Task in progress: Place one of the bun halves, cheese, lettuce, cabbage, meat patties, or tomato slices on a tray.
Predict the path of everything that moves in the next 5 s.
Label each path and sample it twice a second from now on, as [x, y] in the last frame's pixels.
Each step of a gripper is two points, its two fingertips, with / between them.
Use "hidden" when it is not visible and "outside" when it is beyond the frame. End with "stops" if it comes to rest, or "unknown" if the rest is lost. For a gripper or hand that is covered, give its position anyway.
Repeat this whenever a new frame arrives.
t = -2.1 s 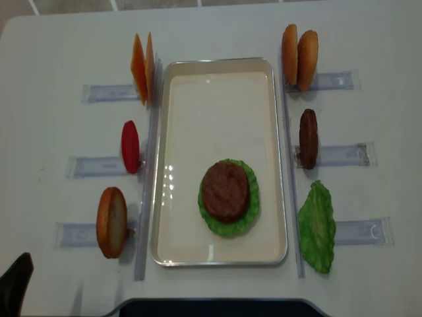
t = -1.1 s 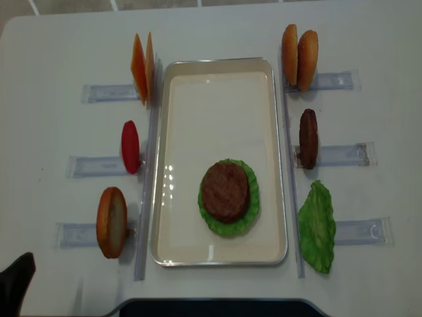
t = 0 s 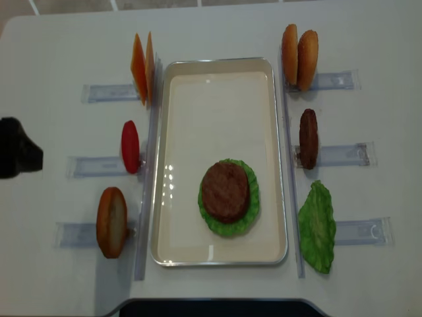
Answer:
black gripper: [42, 168]/[13, 175] [53, 97]/[16, 103] [65, 41]/[26, 47] [75, 20]/[39, 26] [92, 34]/[58, 40] [128, 34]/[94, 38] [155, 32]/[121, 36] [161, 35]/[127, 39] [166, 39]/[133, 42] [169, 55]/[138, 56] [166, 65]/[140, 65]

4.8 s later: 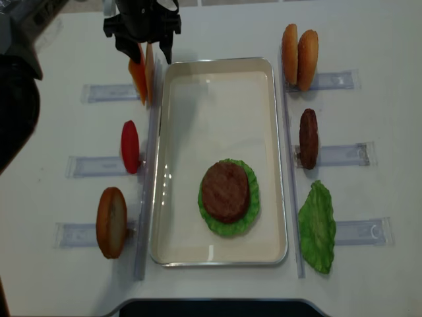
orange cheese slice: [150, 69] [150, 69] [148, 69] [146, 67] [145, 52] [151, 47] [170, 81] [188, 113] [218, 136] [223, 163] [231, 170]
black gripper: [169, 63]/[139, 63] [161, 67]/[141, 67] [153, 69]/[142, 69] [146, 67]/[143, 67] [145, 50]/[142, 50] [150, 46]/[147, 45] [169, 81]/[165, 81] [185, 114]/[181, 115] [215, 138]/[211, 140] [220, 166]/[216, 167] [226, 175]/[222, 176]

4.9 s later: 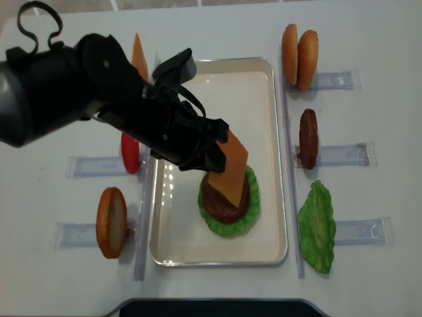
orange cheese slice: [228, 166] [238, 184] [237, 181] [233, 173] [229, 175] [228, 176] [229, 176] [231, 176] [226, 176] [221, 181] [220, 185]
black gripper: [224, 170]/[220, 171] [234, 189]/[230, 189] [233, 188]/[229, 188] [228, 181]/[224, 182] [225, 182]/[221, 182] [224, 183]/[220, 183] [225, 183]/[221, 184] [227, 183]/[223, 184] [232, 184]/[209, 183] [226, 190]/[197, 188] [220, 198]/[191, 195]

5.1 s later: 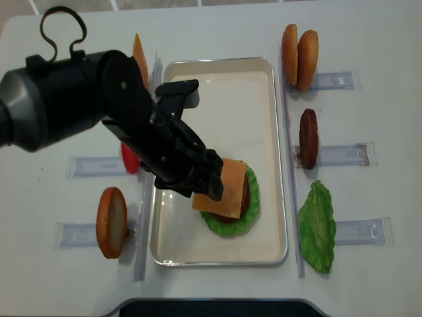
black gripper: [218, 200]/[189, 197] [208, 182]/[177, 176] [193, 164]/[160, 155] [178, 147]/[144, 138] [155, 127]/[120, 123] [121, 110]/[86, 110] [89, 104]/[55, 106] [78, 104]/[45, 104] [68, 117]/[32, 117] [45, 146]/[15, 147] [32, 196]/[5, 214]

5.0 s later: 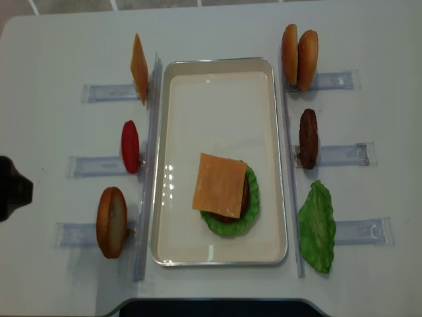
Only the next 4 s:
black gripper: [31, 200]/[4, 219] [22, 227]/[2, 265] [19, 240]/[5, 303] [11, 243]/[0, 291] [17, 249]/[0, 292] [22, 256]/[0, 293] [25, 258]/[0, 294] stops

